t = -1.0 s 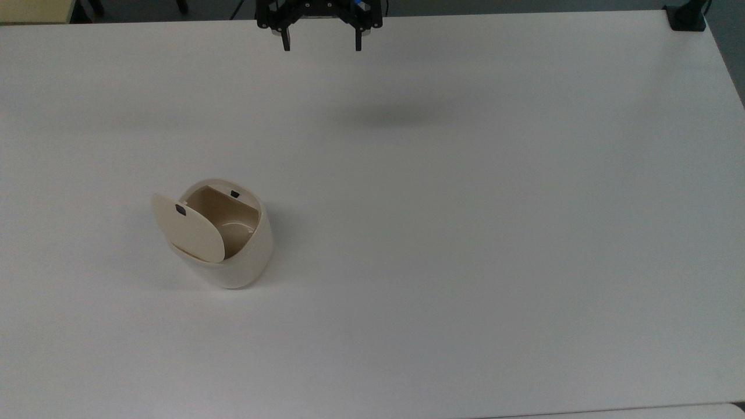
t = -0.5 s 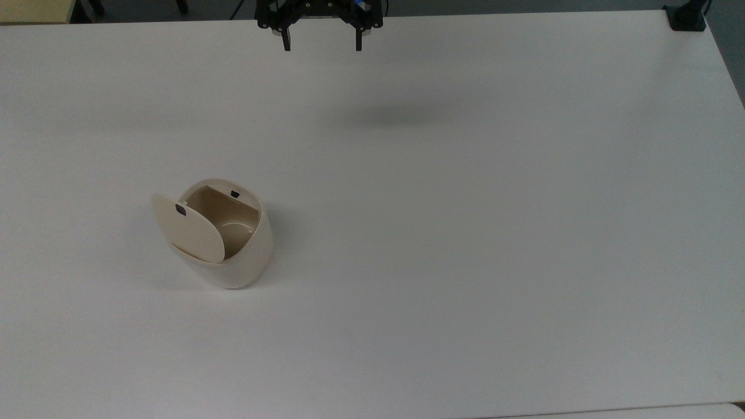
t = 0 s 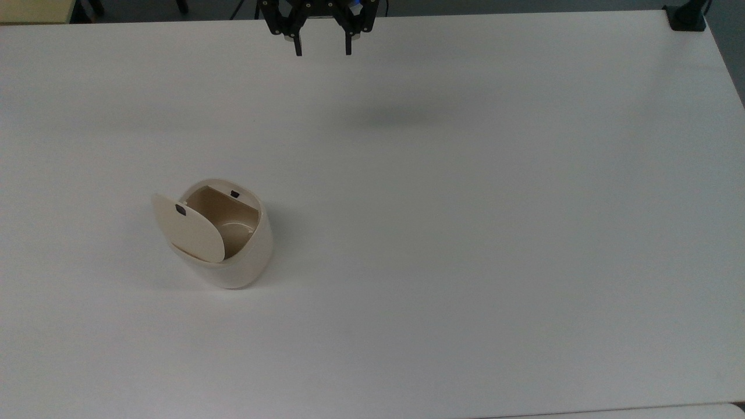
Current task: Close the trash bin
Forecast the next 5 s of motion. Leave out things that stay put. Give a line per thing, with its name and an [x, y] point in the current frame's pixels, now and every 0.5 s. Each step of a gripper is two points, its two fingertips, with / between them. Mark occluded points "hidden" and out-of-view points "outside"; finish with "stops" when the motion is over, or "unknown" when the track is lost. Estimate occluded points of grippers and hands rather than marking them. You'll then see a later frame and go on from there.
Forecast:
beige trash bin lid: [189, 229] [189, 229] [189, 229] [189, 229] [189, 229] [189, 229] [189, 229] [189, 229] [192, 227] [204, 221] [212, 220]
gripper: [300, 52]/[347, 50] [299, 53]/[344, 52] [304, 71]/[322, 70] [272, 114]/[280, 114] [217, 161]/[218, 162] [157, 186]/[158, 187] [145, 200]/[146, 200] [157, 207]/[158, 208] [172, 213]/[173, 213] [195, 200]/[196, 200] [222, 195]/[223, 195]

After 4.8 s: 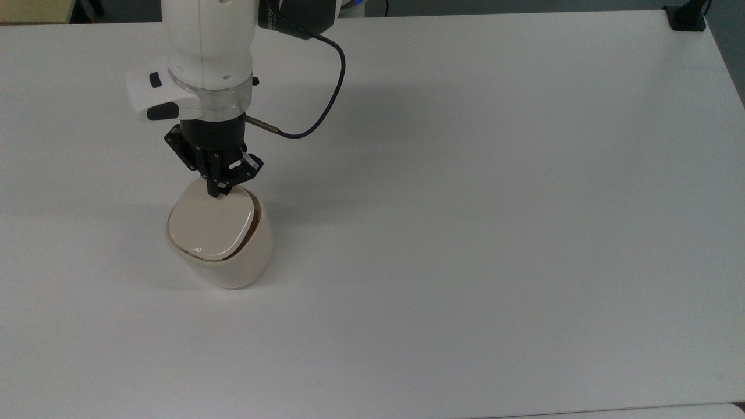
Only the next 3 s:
gripper: [214, 193]/[215, 194] [229, 199]/[230, 199] [232, 198]/[234, 199] [279, 136]/[281, 136] [306, 79]/[309, 79] [303, 48]/[322, 51] [285, 40]/[349, 47]

